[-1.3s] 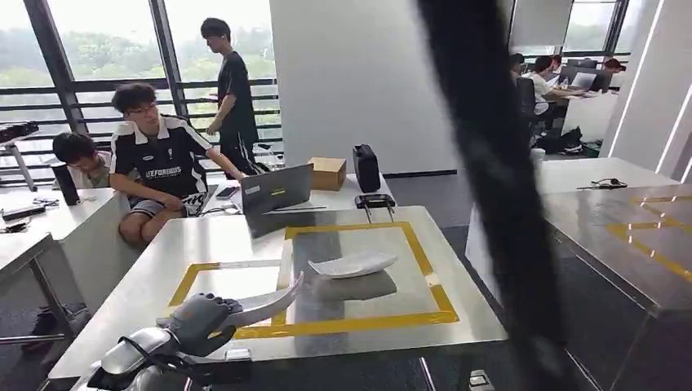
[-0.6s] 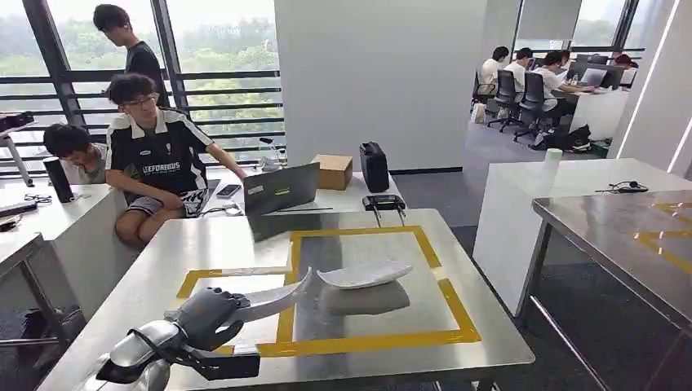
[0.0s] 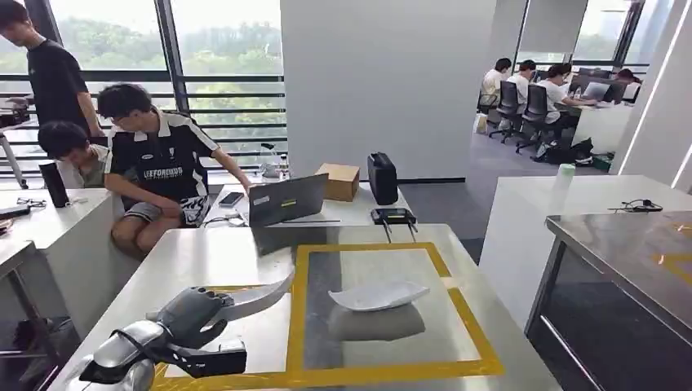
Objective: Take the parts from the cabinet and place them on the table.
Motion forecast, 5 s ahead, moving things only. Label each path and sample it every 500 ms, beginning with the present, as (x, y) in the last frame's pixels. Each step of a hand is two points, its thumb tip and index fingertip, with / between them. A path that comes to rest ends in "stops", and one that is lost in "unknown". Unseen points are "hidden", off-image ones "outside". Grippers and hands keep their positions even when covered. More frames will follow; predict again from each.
curved white plastic part: (244, 299) (237, 309) (220, 323) (217, 330) (219, 343) (236, 378) (216, 359) (205, 341) (204, 321) (200, 308) (208, 288)
left robot hand: (225, 322)/(232, 298) (216, 332)/(223, 309) (200, 346)/(206, 323) (198, 351)/(205, 327) (196, 358)/(208, 327) (198, 370)/(226, 307) (206, 370)/(230, 307) (213, 367)/(235, 307) (210, 373)/(230, 310) (212, 368)/(235, 305) (207, 370)/(230, 307)

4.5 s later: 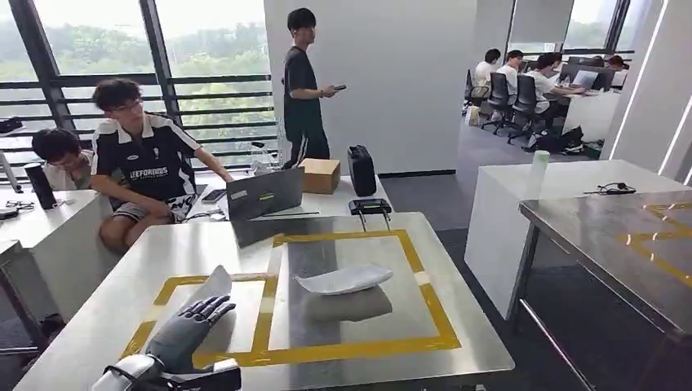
curved white plastic part: (200, 308) (208, 288) (216, 269) (234, 248) (236, 238) (248, 225) (245, 217) (252, 209) stops
left robot hand: (212, 368)/(235, 305) (207, 370)/(230, 307) (201, 373)/(225, 309) (198, 372)/(221, 307) (203, 372)/(228, 307) (208, 369)/(232, 307) (205, 374)/(230, 310) (203, 378)/(228, 312) (202, 379)/(227, 312) (201, 379)/(226, 312) (195, 387)/(217, 346)

